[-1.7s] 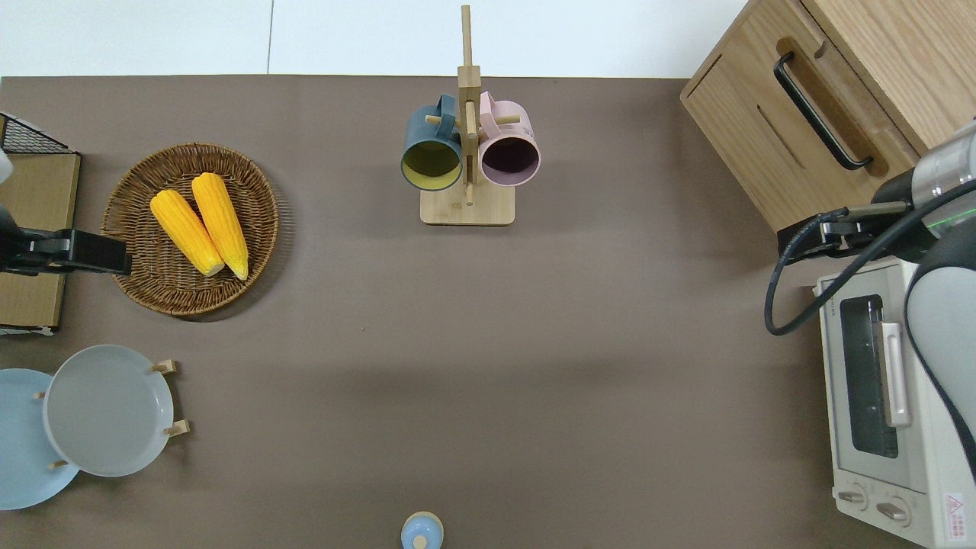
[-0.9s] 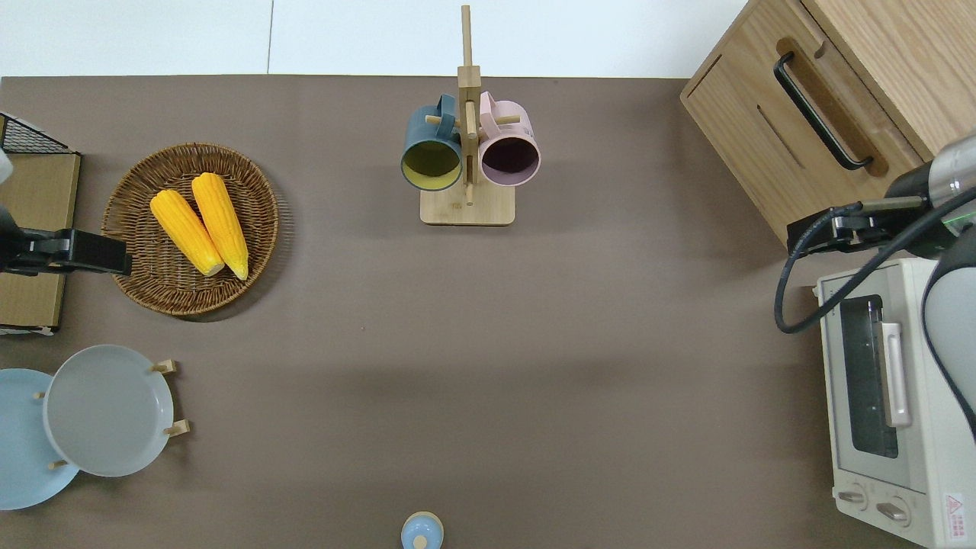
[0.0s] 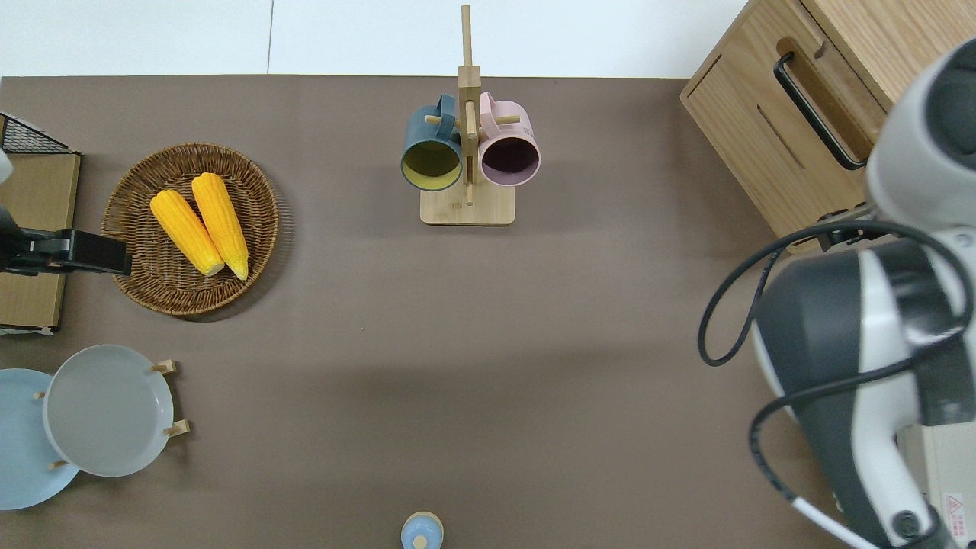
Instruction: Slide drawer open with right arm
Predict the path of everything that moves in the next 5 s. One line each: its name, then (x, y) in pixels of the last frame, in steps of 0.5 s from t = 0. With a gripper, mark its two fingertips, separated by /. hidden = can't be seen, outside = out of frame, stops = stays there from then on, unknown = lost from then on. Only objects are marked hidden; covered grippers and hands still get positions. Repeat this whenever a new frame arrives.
wooden drawer with black handle: (921, 59) (921, 59) (921, 59) (921, 59) (921, 59) (921, 59) (921, 60) (920, 60) (919, 61) (905, 68) (878, 84)
right gripper: (824, 226)/(820, 236) (945, 117)/(926, 126) (883, 98)/(869, 107) (852, 84)/(841, 94) (828, 73)/(819, 83) (822, 77)/(813, 87) (816, 89)/(808, 97) (816, 93)/(809, 100) (816, 97)/(809, 102) (803, 106)/(797, 111) (775, 122)/(769, 127)

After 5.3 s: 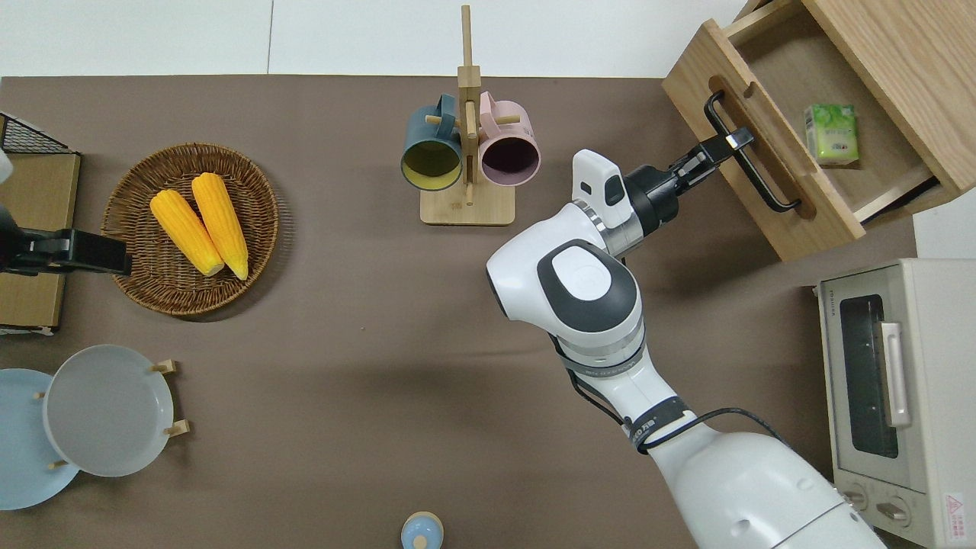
wooden drawer with black handle: (854, 99) (823, 117) (795, 134) (772, 148) (751, 161) stops
small green carton: (831, 134) (803, 151) (777, 167) (756, 180) (736, 193) (735, 195) (735, 195) (735, 195) (735, 195) (735, 195) hidden
right gripper: (749, 136)/(744, 140) (716, 155)/(711, 160) (686, 172)/(682, 177) (662, 187)/(658, 191) (642, 201)/(637, 205) (640, 203)/(636, 207) (638, 201)/(634, 207) (633, 200)/(628, 208) (637, 208)/(632, 216) (653, 221)/(648, 229) (652, 240)/(649, 249)

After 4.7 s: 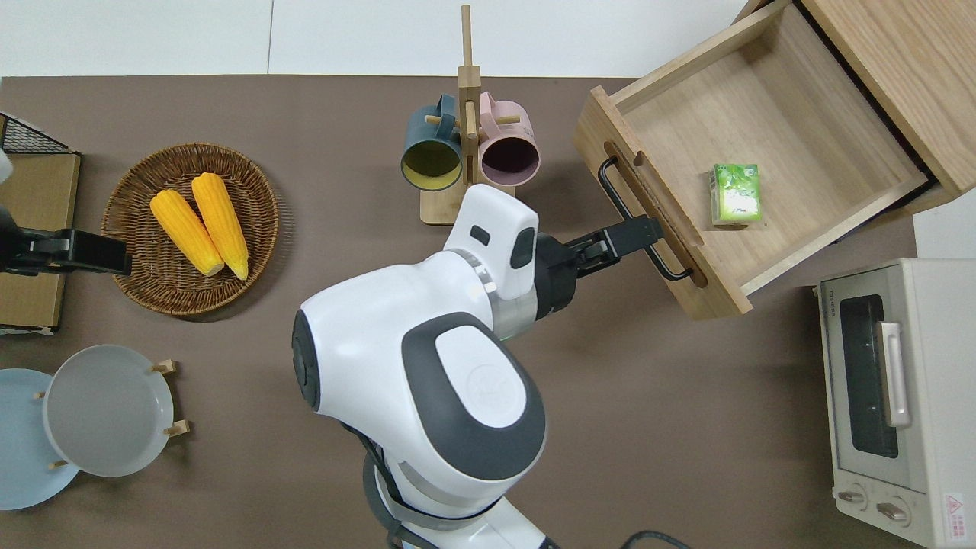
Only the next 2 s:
right gripper: (659, 226)/(653, 233) (649, 247)/(647, 257) (666, 255)/(666, 267) (721, 244)/(722, 256) (777, 233)/(778, 245)

